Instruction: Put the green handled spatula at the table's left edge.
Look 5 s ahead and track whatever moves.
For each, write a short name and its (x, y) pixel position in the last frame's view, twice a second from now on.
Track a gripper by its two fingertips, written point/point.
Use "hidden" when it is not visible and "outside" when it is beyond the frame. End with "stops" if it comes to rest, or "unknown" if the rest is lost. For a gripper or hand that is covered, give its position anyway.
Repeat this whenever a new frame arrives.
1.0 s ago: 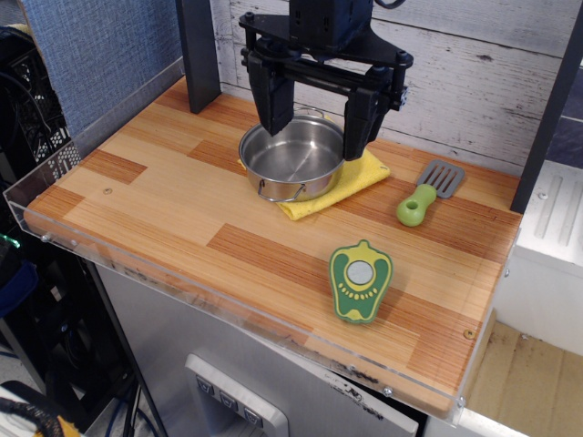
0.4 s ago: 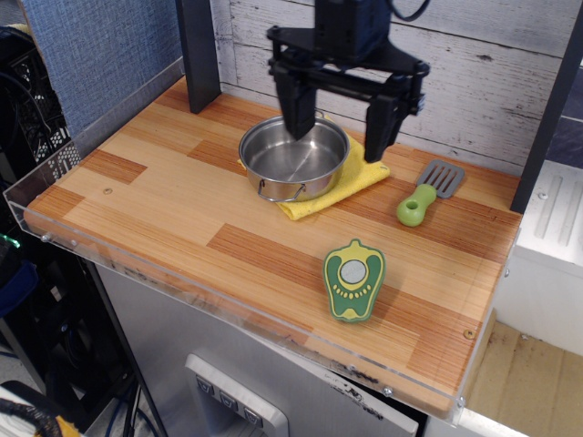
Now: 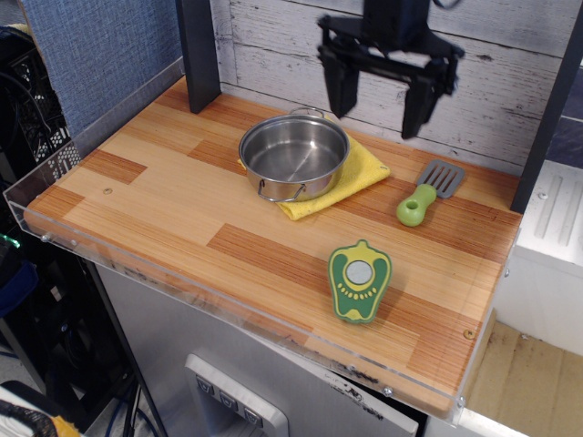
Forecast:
green handled spatula: (430, 192) (430, 192) (430, 192) (430, 192) (429, 192) (426, 193) (414, 195) (382, 106) (240, 66) (157, 78) (141, 95)
black robot gripper: (340, 117)/(408, 138) (370, 169)/(433, 197) (364, 188)/(424, 217) (359, 192)/(419, 219) (366, 212)/(425, 238) (374, 215)/(422, 235) (372, 220)/(405, 234) (344, 129)/(382, 141) (200, 88)/(236, 97) (111, 107)/(144, 115) (97, 119)/(127, 128)

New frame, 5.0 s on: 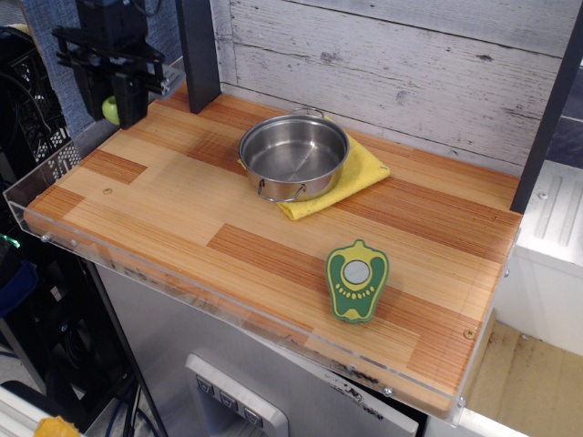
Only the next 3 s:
green handled spatula: (141, 95) (150, 125) (141, 161) stops
black robot gripper: (97, 119)/(127, 128) (105, 145)/(134, 156) (97, 178)/(123, 188) (90, 178)/(122, 191) (102, 153)/(147, 178) (108, 126)/(161, 149) (115, 99)/(175, 120)

